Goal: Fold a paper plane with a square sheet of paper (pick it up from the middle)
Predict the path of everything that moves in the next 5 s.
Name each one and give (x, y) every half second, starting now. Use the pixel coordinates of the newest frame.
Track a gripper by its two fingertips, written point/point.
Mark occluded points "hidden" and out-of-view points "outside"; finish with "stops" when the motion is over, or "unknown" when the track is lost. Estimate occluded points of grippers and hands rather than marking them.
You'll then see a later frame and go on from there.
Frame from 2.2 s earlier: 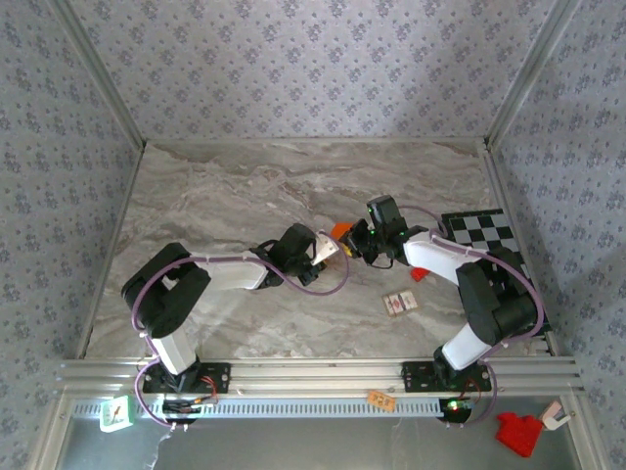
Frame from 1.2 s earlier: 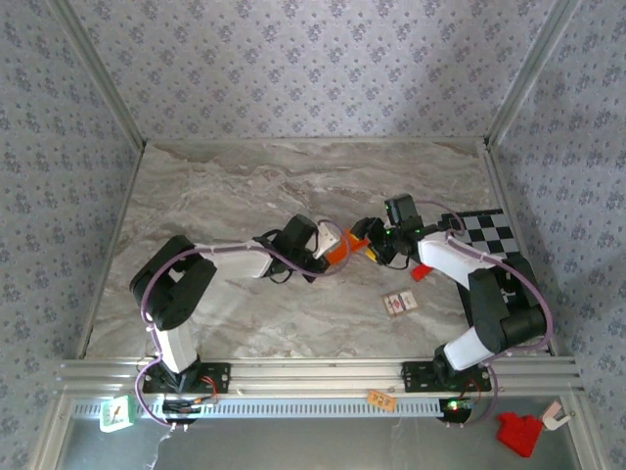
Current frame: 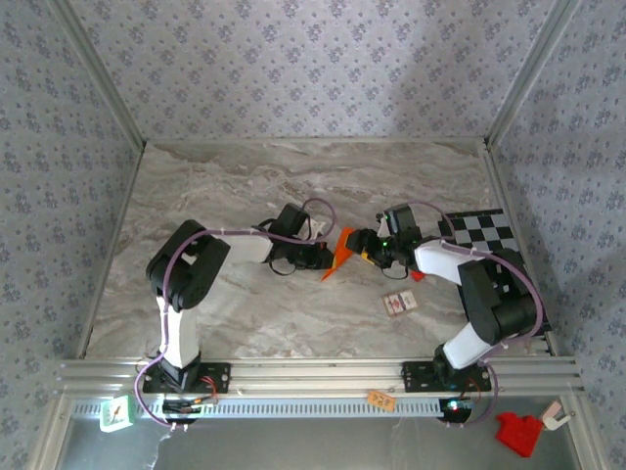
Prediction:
robot's left gripper: (334, 265)/(335, 265) (332, 261)/(332, 261) (331, 261)/(332, 261) (331, 263)/(331, 263) (331, 263)/(331, 263) (331, 263)/(331, 263) (330, 264)/(333, 262) (325, 264)/(331, 261) (321, 266)/(330, 265) stops

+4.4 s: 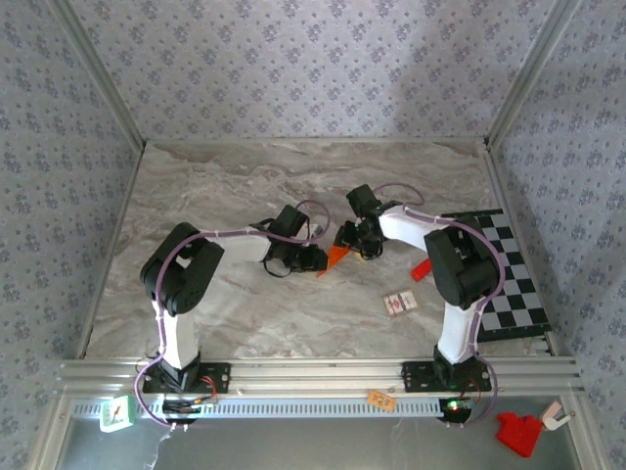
robot's left gripper: (320, 268)/(326, 268) (321, 268)/(325, 268) (321, 268)/(325, 268) (326, 253)/(329, 253) (332, 263)/(333, 263) stops

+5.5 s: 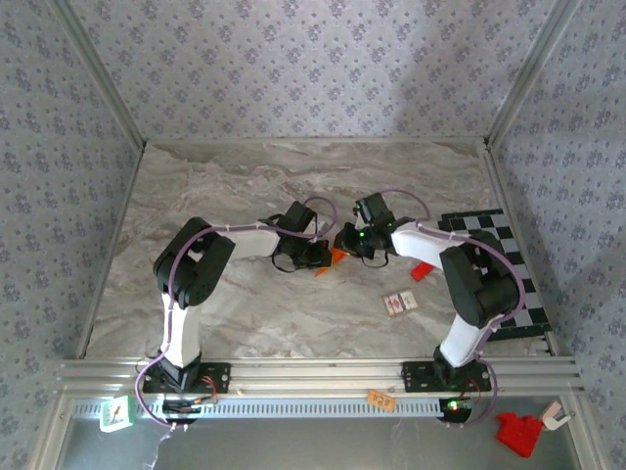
orange paper plane: (342, 245) (341, 245) (340, 244) (338, 244) (336, 244) (335, 244) (330, 246) (321, 253) stops
robot's left gripper: (330, 266)/(331, 266) (330, 266)/(331, 266) (331, 266)/(331, 266) (333, 261)/(334, 261) (332, 265)/(332, 265) (323, 272)/(323, 272) (311, 277)/(311, 277) (316, 265)/(316, 265) (315, 270)/(315, 270) stops
robot's right gripper: (336, 246)/(340, 248) (338, 250)/(341, 252) (339, 253)/(343, 254) (338, 252)/(341, 254) (337, 251)/(340, 253) (336, 251)/(339, 253) (331, 252)/(335, 254) (321, 259)/(325, 260) (321, 254)/(325, 255) (329, 250)/(333, 252) (332, 248)/(336, 250)

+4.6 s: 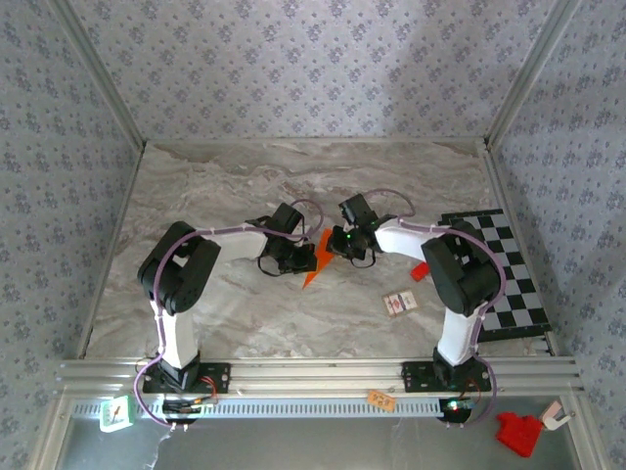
orange paper plane: (323, 254) (324, 253) (324, 253) (325, 253) (325, 252) (326, 252) (327, 252) (327, 252) (325, 253) (324, 255) (306, 245)
robot's left gripper: (315, 271)/(315, 271) (315, 271)/(315, 271) (315, 271)/(315, 271) (315, 272)/(315, 272) (315, 272)/(315, 272) (315, 272)/(316, 272) (283, 225)/(298, 220) (234, 230)/(264, 219) (222, 232)/(253, 222) (220, 233)/(250, 222) (213, 238)/(241, 222)
robot's right gripper: (330, 249)/(334, 251) (334, 246)/(338, 248) (349, 230)/(353, 232) (329, 245)/(331, 246) (340, 240)/(340, 241) (362, 223)/(363, 224) (347, 232)/(359, 237) (318, 242)/(339, 246) (322, 249)/(337, 251) (332, 250)/(334, 251) (321, 233)/(322, 233)

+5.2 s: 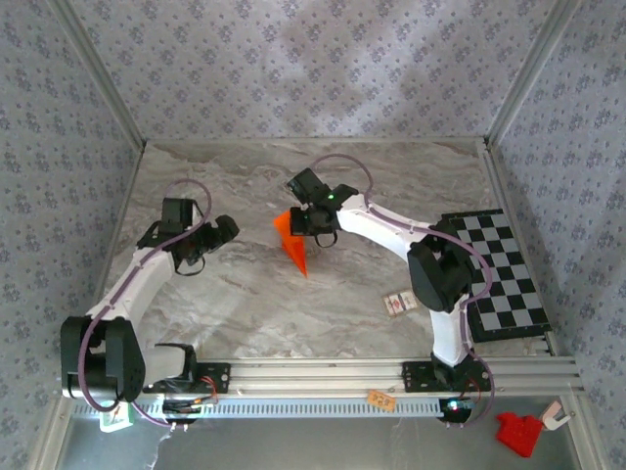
orange paper plane: (293, 238) (285, 247) (282, 252) stops
robot's left gripper: (206, 248)/(232, 230) (227, 254)/(244, 238) (251, 264)/(263, 252) (265, 255)/(270, 249) (269, 251)/(269, 250) (264, 249)/(264, 249) (258, 257)/(263, 253) (267, 259)/(274, 255) (277, 269)/(285, 264) (283, 270)/(292, 266) (284, 268)/(294, 266)
robot's right gripper: (301, 228)/(301, 228) (283, 239)/(283, 240) (292, 246)/(295, 247) (292, 245)/(295, 246) (295, 246)/(296, 246) (299, 247)/(301, 247) stops

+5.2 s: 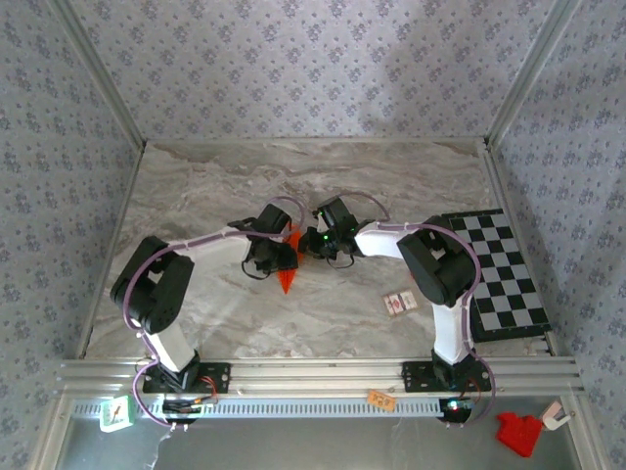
orange paper plane: (286, 253) (287, 254) (288, 240) (297, 218) (302, 211) (304, 211) (304, 210) (305, 203) (304, 201) stops
robot's left gripper: (283, 268)/(293, 266) (284, 264)/(288, 264) (285, 250)/(285, 250) (294, 222)/(295, 222) (298, 219)/(301, 219) (295, 219)/(303, 219) (293, 221)/(304, 221) (292, 217)/(306, 216) (292, 210)/(307, 210) (291, 208)/(309, 208) (288, 182)/(310, 181)
robot's right gripper: (299, 250)/(301, 250) (298, 249)/(301, 250) (316, 226)/(333, 232) (348, 231)/(370, 237) (349, 237)/(369, 245) (350, 240)/(370, 248) (350, 240)/(370, 249) (349, 240)/(371, 249) (348, 238)/(371, 247) (349, 237)/(372, 246) (356, 224)/(382, 233)

